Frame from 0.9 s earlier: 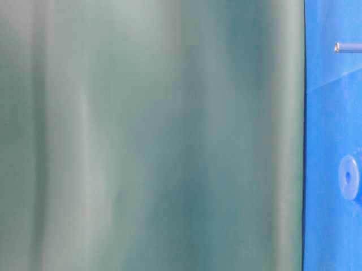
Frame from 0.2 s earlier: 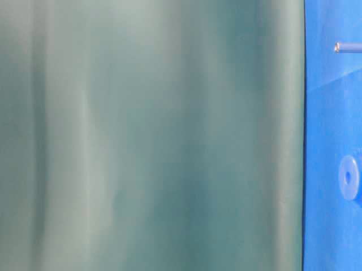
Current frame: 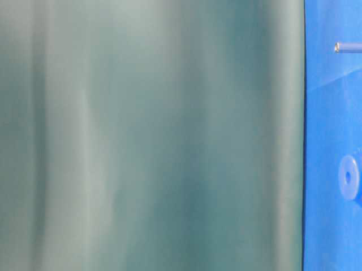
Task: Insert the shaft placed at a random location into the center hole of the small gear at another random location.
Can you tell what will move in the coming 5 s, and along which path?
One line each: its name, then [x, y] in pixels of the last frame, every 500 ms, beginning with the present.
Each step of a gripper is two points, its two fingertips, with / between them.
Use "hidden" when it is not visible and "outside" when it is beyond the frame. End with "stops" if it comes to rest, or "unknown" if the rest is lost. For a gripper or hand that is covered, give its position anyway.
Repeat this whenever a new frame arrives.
light blue shaft with metal tip: [357, 48] [357, 48] [357, 48] [357, 48] [357, 48] [337, 53] [298, 97] [299, 154] [319, 173] [329, 175] [330, 176]
black robot gripper: outside [246, 19]/[231, 33] [310, 50]/[288, 55] [350, 58]/[325, 58] [347, 58]/[337, 58] [321, 63]/[316, 63] [282, 108]/[278, 107] [281, 166]/[278, 164] [303, 186]/[299, 183] [313, 188]/[309, 185] [314, 188]/[310, 185]

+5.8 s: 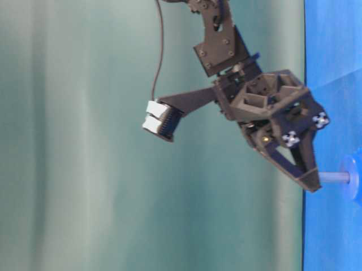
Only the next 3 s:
light blue shaft with metal tip: [331, 177] [355, 176] [360, 176] hidden [360, 176] stops
black robot gripper: [316, 190]/[312, 186] [341, 188]/[336, 185] [346, 190]/[338, 185] [347, 196]/[323, 181] [264, 181]/[257, 174] [261, 99]/[247, 98] [213, 27]/[206, 38]

